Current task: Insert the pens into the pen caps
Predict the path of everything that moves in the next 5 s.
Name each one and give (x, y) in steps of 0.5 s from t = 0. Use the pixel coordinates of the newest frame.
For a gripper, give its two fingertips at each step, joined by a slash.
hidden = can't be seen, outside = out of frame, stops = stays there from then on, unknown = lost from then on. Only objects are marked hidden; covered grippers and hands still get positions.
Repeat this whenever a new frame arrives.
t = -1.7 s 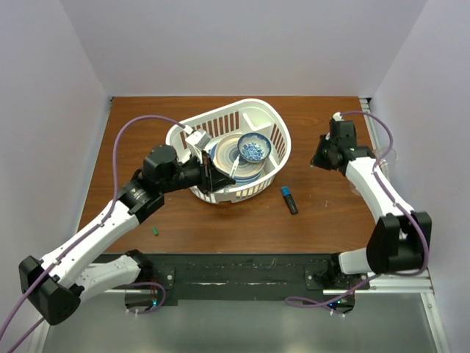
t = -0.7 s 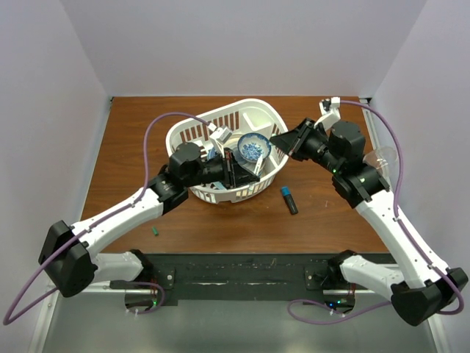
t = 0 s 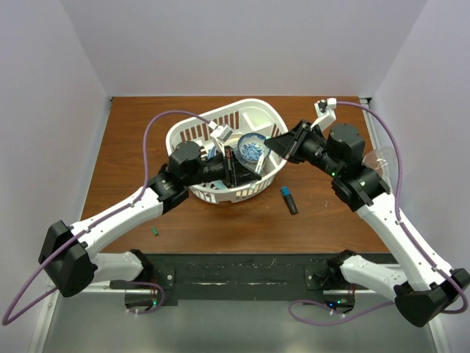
mint green pen cap: (267, 140) (267, 140) (267, 140) (266, 140) (265, 140) (264, 139) (264, 139) (265, 144) (266, 149) (270, 150) (267, 144)
robot's right gripper: (266, 141)/(268, 141) (267, 141)/(269, 142) (267, 142)/(268, 142) (266, 143)/(268, 143) (265, 141)/(266, 141) (265, 141)/(266, 141) (264, 140)/(265, 140) (264, 146)/(266, 147) (264, 153)/(266, 153) (266, 153)/(267, 153) (269, 153)/(271, 152)

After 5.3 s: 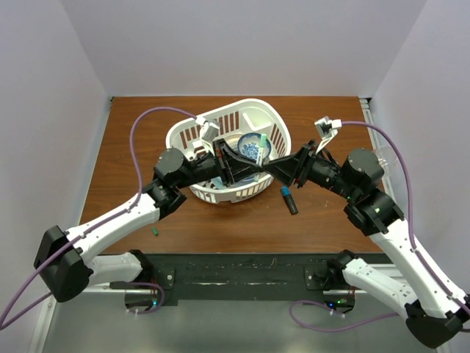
white pen with mint tip: (259, 160) (246, 172) (239, 177) (240, 178) (242, 179) (245, 180) (249, 182) (248, 184) stops
mint green pen cap: (264, 140) (248, 152) (242, 156) (242, 158) hidden hidden hidden hidden hidden hidden hidden
robot's left gripper: (263, 166)/(263, 167) (248, 178)/(248, 178) (243, 183)/(243, 183) (245, 185)/(245, 185) (246, 184)/(246, 185) (249, 183)/(249, 183) (254, 182)/(254, 183) (251, 185)/(251, 185) stops
robot's right gripper: (263, 166)/(269, 162) (255, 155)/(266, 145) (242, 142)/(252, 134) (241, 144)/(246, 137) (238, 154)/(240, 151) (240, 159)/(241, 159) (248, 163)/(249, 162) (243, 168)/(243, 167) (243, 167)/(244, 166) (243, 169)/(244, 169) (239, 168)/(240, 167)

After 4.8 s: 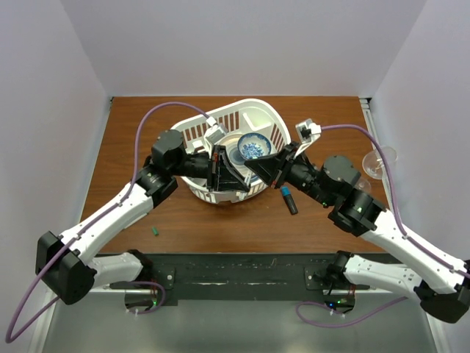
white pen with mint tip: (246, 183) (244, 184) (242, 184) (235, 174) (213, 145) (164, 150) (172, 160) (199, 167) (209, 173) (211, 176) (231, 184)
mint green pen cap: hidden hidden hidden (238, 152) (213, 126) (158, 133) (166, 142) (197, 148) (206, 153) (209, 156) hidden
robot's left gripper: (250, 183)/(250, 183) (247, 183)/(247, 183) (246, 185)/(246, 185) (239, 185)/(239, 186) (221, 150)/(222, 150) (158, 144)/(159, 144) (162, 195)/(162, 194) (200, 167)/(200, 167) (213, 176)/(214, 176) (215, 180)/(215, 181) (211, 175)/(217, 183)
robot's right gripper: (242, 168)/(243, 167) (241, 168)/(242, 168) (239, 170)/(240, 169) (235, 169)/(237, 168) (232, 205)/(247, 193) (252, 211)/(269, 198) (260, 216)/(277, 203) (229, 192)/(242, 183) (202, 177)/(211, 172) (205, 164)/(211, 162) (225, 169)/(225, 169)

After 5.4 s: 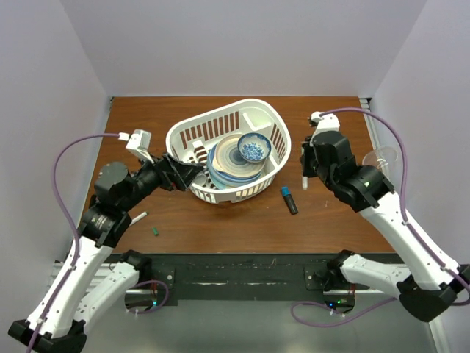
white pen with mint tip: (305, 171) (309, 190) (302, 193) stops
mint green pen cap: (304, 153) hidden hidden (299, 180) (299, 181) (298, 181) (298, 181) (298, 181) (298, 181) hidden hidden
white pen with green end: (134, 221) (134, 221) (134, 221) (134, 221) (134, 221) (133, 221) (132, 218) (137, 204) (157, 178) (178, 173) (181, 174)
robot's left gripper: (183, 162)/(202, 166) (155, 177)/(178, 167) (133, 194)/(149, 175) (132, 218)/(136, 195) (138, 227)/(137, 210) (137, 229)/(136, 216) (134, 221)/(134, 220) (138, 204)/(138, 203) (160, 175)/(160, 174) (179, 175)/(179, 175) (182, 177)/(183, 177)
robot's right gripper: (303, 158)/(303, 158) (308, 180)/(309, 180) (299, 184)/(301, 184) (292, 183)/(299, 183) (294, 167)/(303, 168) (298, 163)/(310, 164) (300, 158)/(312, 159) (289, 149)/(300, 150) (216, 154)/(226, 152) (172, 164)/(184, 159) (172, 163)/(181, 160)

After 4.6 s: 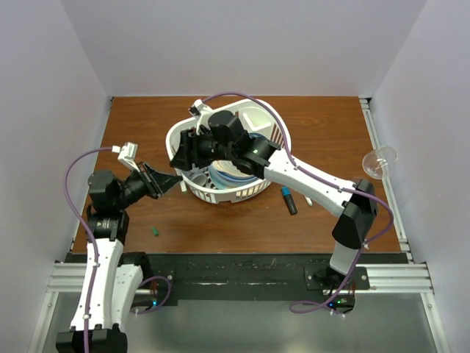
white pen with green end: (180, 174) (181, 174) (184, 170) (184, 167) (184, 164) (184, 163) (183, 162) (192, 152) (210, 142) (231, 139) (237, 140)
robot's left gripper: (180, 176)/(181, 176) (182, 176)/(183, 176) (182, 173)/(185, 174) (186, 175)/(187, 176) (186, 174)/(186, 174) (186, 173)/(186, 173) (186, 172)/(186, 172) (184, 171)/(187, 172) (166, 184)/(174, 177) (145, 227)/(152, 217) (145, 233)/(151, 225)
robot's right gripper: (171, 164)/(183, 159) (174, 163)/(180, 161) (180, 158)/(181, 158) (179, 154)/(180, 154) (179, 164)/(186, 161) (183, 165)/(183, 165) (180, 164)/(181, 164) (180, 163)/(181, 163) (210, 140)/(211, 140) (229, 143)/(231, 142) (236, 144)/(237, 143)

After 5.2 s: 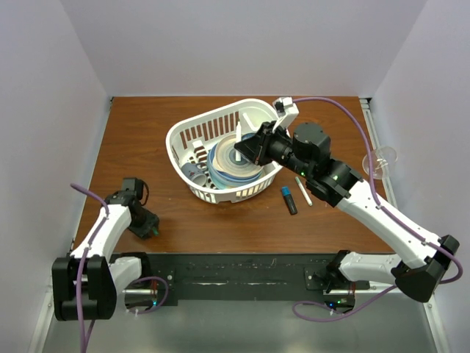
white pen with green end: (238, 141) (242, 140) (243, 147) (235, 167) (215, 179) (206, 179) (203, 175) (201, 173) (200, 170) (199, 165) (199, 165)
small dark green pen cap: (155, 231) (154, 231) (154, 232) hidden (185, 152) (191, 144) stops
robot's left gripper: (150, 235)/(155, 228) (151, 236)/(156, 231) (153, 234)/(154, 233) (159, 189)/(160, 188) (188, 152)/(189, 152) (194, 146)/(195, 146) (196, 148)/(196, 148) (196, 149)/(196, 149) (196, 153)/(197, 153) (197, 157)/(199, 157) (199, 157)/(199, 157)
robot's right gripper: (237, 144)/(238, 144) (243, 142)/(244, 142) (245, 145)/(247, 145) (235, 172)/(236, 172) (213, 183)/(214, 182) (205, 183)/(206, 182) (201, 179)/(202, 179) (201, 178)/(202, 177) (199, 174)/(200, 174) (198, 169)/(199, 168) (196, 172)/(199, 170)

